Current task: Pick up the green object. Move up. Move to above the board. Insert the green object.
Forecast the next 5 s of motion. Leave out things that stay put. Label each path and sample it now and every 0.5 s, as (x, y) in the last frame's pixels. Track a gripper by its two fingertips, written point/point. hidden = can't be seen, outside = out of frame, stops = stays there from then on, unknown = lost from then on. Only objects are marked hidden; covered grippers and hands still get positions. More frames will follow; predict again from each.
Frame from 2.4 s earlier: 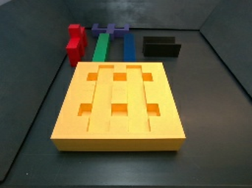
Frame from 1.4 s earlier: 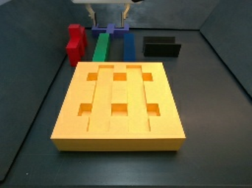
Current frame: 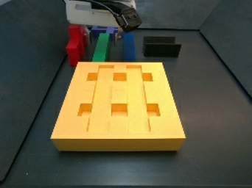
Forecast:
green bar block: (102, 49) (102, 49) (103, 48) (102, 48) (101, 47) (99, 46) (96, 28) hidden hidden hidden hidden
robot gripper: (90, 45)/(115, 46) (93, 45)/(113, 47) (95, 46)/(111, 47) (96, 46)/(109, 47) (95, 46)/(108, 46) (93, 44)/(106, 45) (90, 25)/(105, 26) outside outside outside outside

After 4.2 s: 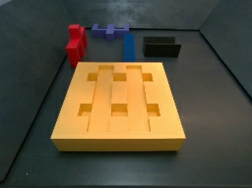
green bar block: hidden hidden hidden (113, 22) (109, 52) (99, 76) (98, 88) (102, 91) (102, 92) (100, 93) (100, 94)
robot gripper: outside outside outside (99, 15)/(130, 15) (96, 47)/(122, 47) (87, 71)/(109, 71) (87, 82)/(108, 82) (92, 85)/(113, 84) (92, 85)/(113, 86) (90, 85)/(111, 87) (90, 86)/(111, 87)

